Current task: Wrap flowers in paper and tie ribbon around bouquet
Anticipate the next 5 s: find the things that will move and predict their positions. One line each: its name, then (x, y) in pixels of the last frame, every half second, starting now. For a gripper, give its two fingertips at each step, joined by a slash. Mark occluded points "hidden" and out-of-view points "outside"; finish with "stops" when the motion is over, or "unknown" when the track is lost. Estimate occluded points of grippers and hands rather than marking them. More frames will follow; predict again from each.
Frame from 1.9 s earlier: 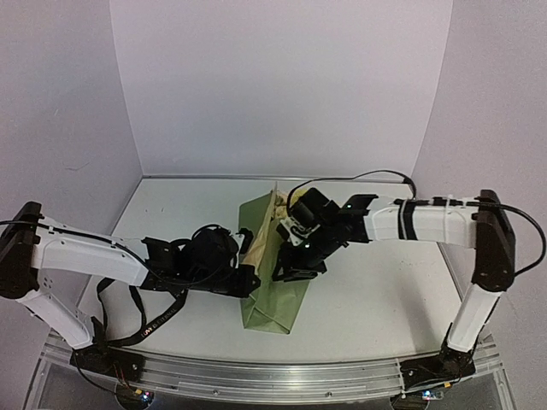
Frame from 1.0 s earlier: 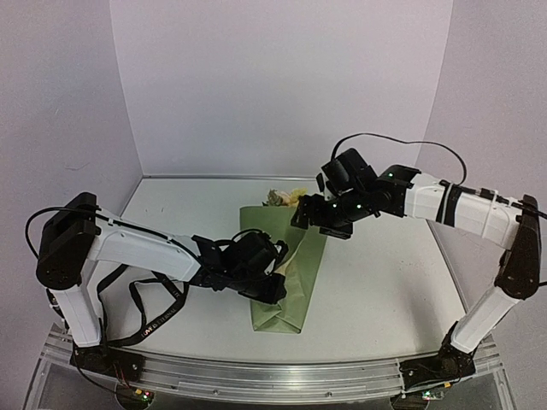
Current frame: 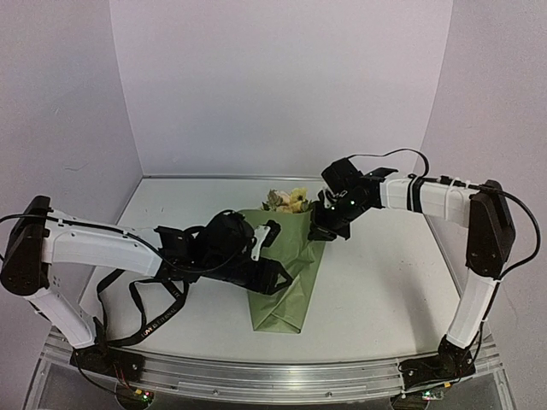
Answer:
robot's left gripper: (274, 278)/(290, 282) (277, 298)/(282, 299) (290, 300)/(295, 301) (293, 305)/(298, 306) (284, 301)/(289, 302) (262, 304)/(267, 304) (258, 306)/(263, 307) (254, 288)/(259, 288) (254, 285)/(259, 283) (257, 298)/(262, 296) (255, 299)/(263, 296)
robot's right gripper: (309, 238)/(310, 238) (313, 242)/(318, 244) (317, 254)/(336, 263) (307, 279)/(322, 285) (312, 285)/(312, 285) (317, 290)/(317, 290) (307, 285)/(319, 287) (281, 297)/(286, 298) (275, 304)/(279, 305) (276, 309)/(280, 310) (276, 310)/(280, 311)

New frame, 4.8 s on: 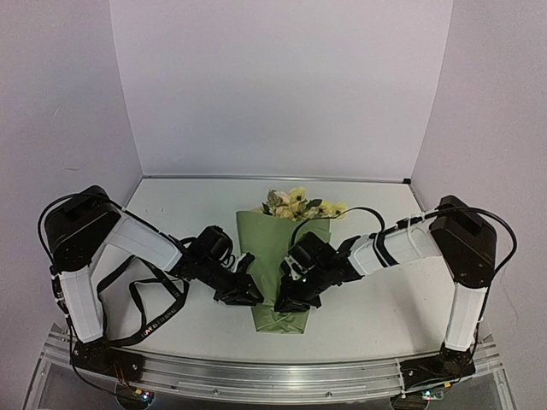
black printed ribbon: (144, 303) (144, 303) (144, 303) (144, 303) (144, 303) (144, 303) (144, 303) (144, 303) (144, 303) (154, 297) (198, 277)
robot's left gripper: (256, 303)/(263, 300) (251, 285)/(258, 281) (246, 262)/(252, 257) (236, 230)/(241, 224) (220, 213)/(227, 206) (201, 213)/(214, 204) (167, 262)/(183, 252) (126, 277)/(145, 261) (128, 290)/(145, 278) (165, 245)/(166, 244) (274, 216)/(275, 216)
robot's right gripper: (276, 310)/(280, 310) (276, 310)/(280, 311) (276, 311)/(280, 312) (276, 312)/(279, 313) (270, 300)/(277, 302) (273, 277)/(287, 281) (295, 299)/(302, 300) (291, 296)/(302, 299) (289, 285)/(302, 289) (295, 276)/(309, 278) (308, 256)/(326, 255)

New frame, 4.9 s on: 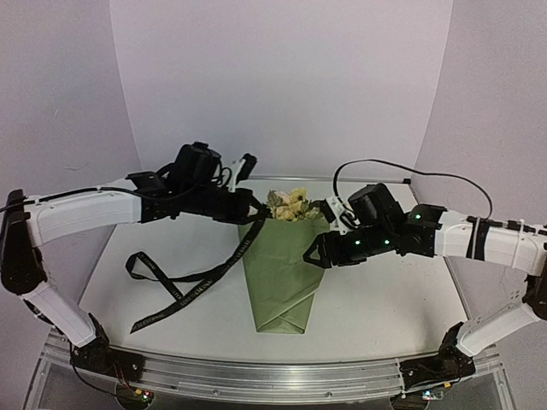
black printed ribbon: (193, 275) (228, 288) (237, 278) (241, 274) (246, 269) (254, 267) (275, 274) (280, 257) (281, 235) (281, 213) (279, 290)
robot's left gripper: (266, 214)/(266, 214) (310, 255)/(310, 255) (307, 225)/(308, 225) (309, 192)/(309, 192) (300, 183)/(300, 183) (273, 207)/(283, 196) (175, 251)/(189, 235) (158, 257)/(171, 241) (145, 238)/(145, 237) (107, 189)/(107, 189) (110, 260)/(110, 260)
robot's right gripper: (305, 258)/(323, 256) (354, 265)/(379, 261) (310, 269)/(328, 264) (271, 270)/(287, 263) (271, 257)/(275, 256) (321, 261)/(321, 261) (394, 272)/(395, 272) (403, 278)/(403, 277) (419, 267)/(419, 267) (444, 205)/(444, 205) (436, 290)/(442, 286)

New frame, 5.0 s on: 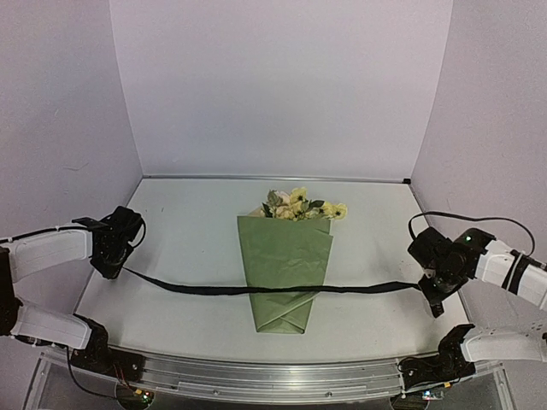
black printed ribbon: (279, 290) (278, 292) (272, 293) (272, 293) (272, 296) (271, 306) (271, 314) stops
robot's left gripper: (110, 260)/(110, 260) (103, 280)/(119, 258) (112, 245)/(137, 222) (204, 251)/(227, 243) (240, 284)/(258, 283) (247, 310)/(255, 310) (242, 325)/(250, 326) (236, 286)/(252, 286) (245, 289)/(259, 288) (256, 282)/(264, 280) (261, 275)/(267, 272)
robot's right gripper: (436, 290)/(442, 286) (415, 308)/(444, 298) (353, 272)/(381, 279) (318, 258)/(340, 271) (314, 282)/(336, 292) (318, 305)/(338, 312) (328, 320)/(349, 323) (310, 291)/(335, 295) (304, 288)/(324, 296) (306, 287)/(309, 288) (302, 275)/(302, 276)

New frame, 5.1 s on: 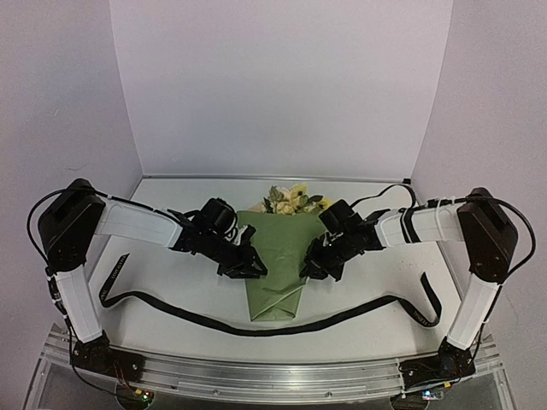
black printed ribbon: (271, 316) (271, 316) (272, 316) (272, 308) (273, 298) (273, 295) stops
robot's left gripper: (259, 276)/(266, 273) (230, 285)/(238, 282) (228, 327)/(234, 325) (240, 315)/(243, 314) (241, 292)/(243, 290) (237, 284)/(243, 278) (214, 277)/(230, 264) (156, 292)/(176, 273) (135, 316)/(152, 291) (129, 307)/(140, 293) (136, 286)/(136, 285)
robot's right gripper: (301, 276)/(301, 276) (299, 274)/(299, 274) (298, 272)/(298, 273) (296, 269)/(296, 269) (298, 275)/(298, 275) (302, 282)/(306, 288) (327, 277)/(345, 292) (384, 304)/(405, 320) (399, 305)/(421, 327) (403, 311)/(426, 335) (399, 302)/(421, 322)

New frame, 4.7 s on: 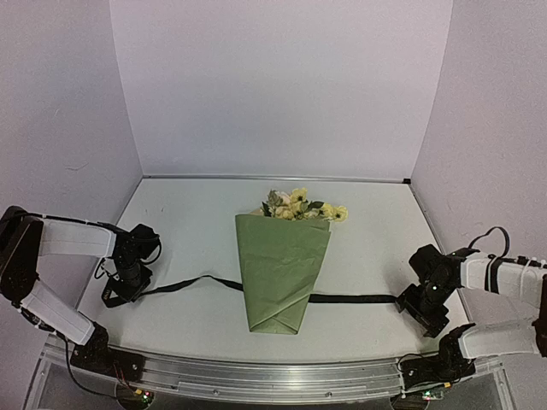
black printed ribbon: (273, 293) (276, 290) (279, 288) (281, 286) (281, 286) (283, 281) (281, 274) (279, 261) (278, 256) (326, 256) (327, 261)
robot's left gripper: (133, 299)/(138, 292) (137, 282)/(137, 282) (142, 272)/(142, 272) (148, 268)/(148, 268) (151, 269)/(152, 269) (148, 256)/(148, 256) (145, 243)/(145, 243) (146, 228)/(146, 228) (155, 217)/(155, 217) (304, 212)/(305, 212) (313, 255)/(313, 255)
robot's right gripper: (401, 311)/(425, 334) (397, 296)/(419, 315) (395, 276)/(415, 299) (394, 273)/(410, 292) (403, 280)/(408, 287) (400, 256)/(400, 256) (400, 253)/(400, 253) (402, 250)/(402, 250) (394, 235)/(395, 235) (385, 235)/(385, 235) (378, 240)/(378, 241)

